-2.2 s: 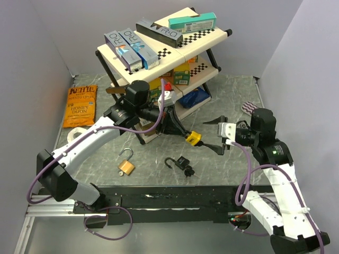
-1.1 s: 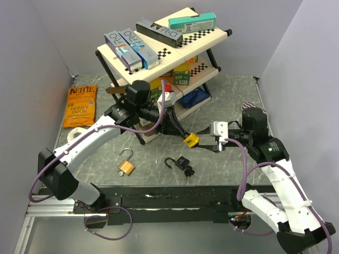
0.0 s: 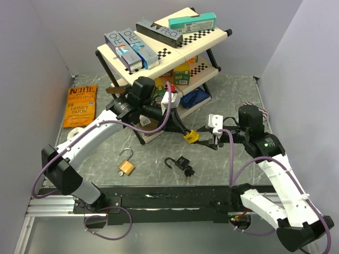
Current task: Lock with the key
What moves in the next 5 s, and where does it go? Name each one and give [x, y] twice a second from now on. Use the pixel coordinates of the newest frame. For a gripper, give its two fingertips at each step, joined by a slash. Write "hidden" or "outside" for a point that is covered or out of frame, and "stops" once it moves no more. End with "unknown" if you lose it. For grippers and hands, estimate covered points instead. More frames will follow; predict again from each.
robot's right gripper: [195, 141]/[196, 130] [195, 139]/[196, 128] [194, 136]/[196, 126] [198, 137]/[201, 118] [197, 139]/[199, 119] [197, 140]/[198, 120] [200, 148]/[200, 128] [197, 146]/[197, 126] [196, 146]/[196, 127] stops

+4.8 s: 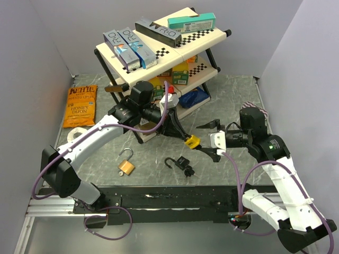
yellow padlock: [192, 142] [192, 141] [191, 141] [191, 139] [194, 130] [198, 125] [198, 125] [201, 123] hidden hidden [204, 130]
robot's left gripper: [186, 138]/[186, 138] [187, 138]/[186, 138] [187, 138]/[187, 138] [187, 137]/[187, 137] [190, 127]/[190, 127] [194, 121]/[194, 121] [195, 122]/[195, 122] [192, 119]/[196, 124] [177, 118]/[182, 136] [169, 127]/[174, 146] [169, 130]/[173, 149]
robot's right gripper: [198, 148]/[196, 128] [197, 146]/[196, 130] [196, 145]/[196, 135] [194, 144]/[195, 133] [201, 146]/[205, 124] [195, 134]/[203, 115] [193, 131]/[198, 118] [198, 129]/[204, 119] [200, 131]/[207, 127] [200, 134]/[208, 131] [198, 133]/[211, 129]

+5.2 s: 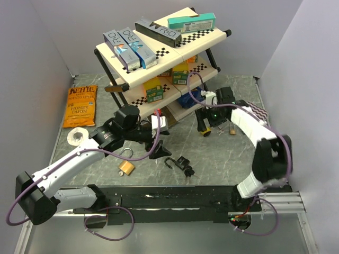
black padlock: [179, 162] [179, 162] [179, 162] [179, 162] [180, 160] [183, 156] [185, 152] [185, 151] [184, 148] stops
bunch of black keys: [189, 171] [189, 171] [189, 171] [189, 171] [193, 167] [197, 164] hidden hidden [198, 155] stops
robot's left gripper: [169, 134]/[171, 154] [159, 130]/[165, 148] [154, 126]/[162, 143] [152, 126]/[160, 143] [154, 132]/[160, 149] [168, 145]/[169, 159] [175, 152]/[176, 157] [175, 153]/[175, 154] [174, 149]/[174, 150] [177, 144]/[177, 145] [177, 142]/[176, 146]
robot's right gripper: [198, 130]/[211, 124] [182, 167]/[191, 155] [180, 170]/[189, 159] [180, 167]/[187, 160] [184, 165]/[190, 156] [186, 162]/[189, 150] [187, 156]/[190, 144] [186, 160]/[191, 143] [190, 160]/[194, 140] [187, 158]/[187, 143] [186, 153]/[186, 146]

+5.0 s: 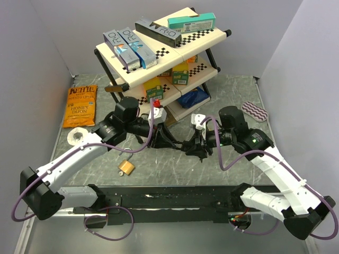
black padlock: [185, 147] [183, 147] [183, 147] [183, 147] [181, 142] [180, 137] [182, 138] [183, 141] [184, 140] [183, 142] [181, 146]
bunch of black keys: [200, 155] [199, 154] [199, 154] [199, 154] [197, 149] [196, 142] [198, 143] hidden hidden hidden hidden
robot's left gripper: [177, 142]/[176, 146] [174, 143]/[173, 151] [174, 145]/[174, 150] [174, 148]/[173, 150] [169, 143]/[169, 144] [169, 141]/[169, 142] [172, 144]/[172, 145] [174, 145]/[174, 146] [177, 145]/[177, 146] [177, 147]/[177, 147] [174, 149]/[173, 150]
robot's right gripper: [186, 153]/[186, 146] [186, 153]/[186, 146] [186, 153]/[186, 146] [185, 153]/[186, 146] [184, 154]/[185, 137] [185, 152]/[186, 135] [184, 148]/[184, 141] [185, 151]/[184, 145] [182, 151]/[182, 145] [180, 153]/[180, 147] [182, 154]/[181, 142]

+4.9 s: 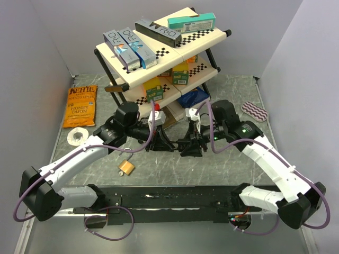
black padlock: [182, 145] [180, 148] [179, 145] [173, 144] [177, 151] [184, 152] [191, 148] [194, 147] [195, 147] hidden [228, 147]
bunch of black keys: hidden [193, 152] [200, 153] [205, 144] [234, 144] [241, 154] [242, 155] hidden hidden hidden [242, 155]
robot's left gripper: [174, 149]/[174, 149] [172, 150]/[171, 150] [171, 147]/[171, 148] [165, 147]/[165, 148] [168, 151]/[168, 152] [175, 153]/[175, 154] [183, 150]/[183, 151] [187, 149]/[187, 150] [189, 148]/[189, 149] [182, 143]/[186, 152] [162, 140]/[166, 158]
robot's right gripper: [180, 155]/[179, 145] [191, 152]/[192, 138] [193, 147]/[193, 147] [204, 139]/[204, 139] [232, 140]/[232, 140] [240, 148]/[243, 145] [228, 140]/[238, 127] [198, 156]/[201, 136] [193, 151]/[195, 138] [205, 152]/[210, 141] [225, 151]/[234, 147]

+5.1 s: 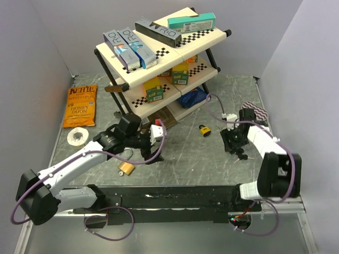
large brass padlock: [126, 164] [126, 164] [126, 164] [126, 164] [128, 164] hidden [185, 120] [189, 122] [191, 123] [193, 123] [195, 121]
robot's left gripper: [160, 141]/[163, 159] [134, 148]/[136, 166] [128, 161]/[122, 179] [130, 163]/[123, 178] [134, 166]/[131, 171] [163, 151]/[163, 160] [186, 113]/[193, 116] [189, 114]/[197, 114] [191, 116]/[200, 115] [194, 114]/[202, 114] [195, 113]/[205, 112]
robot's right gripper: [226, 150]/[235, 146] [222, 149]/[232, 147] [219, 149]/[231, 147] [218, 145]/[232, 142] [216, 140]/[231, 137] [208, 135]/[221, 132] [207, 132]/[219, 128] [196, 130]/[206, 125] [193, 124]/[201, 122] [194, 121]/[199, 120] [197, 121]/[199, 121]

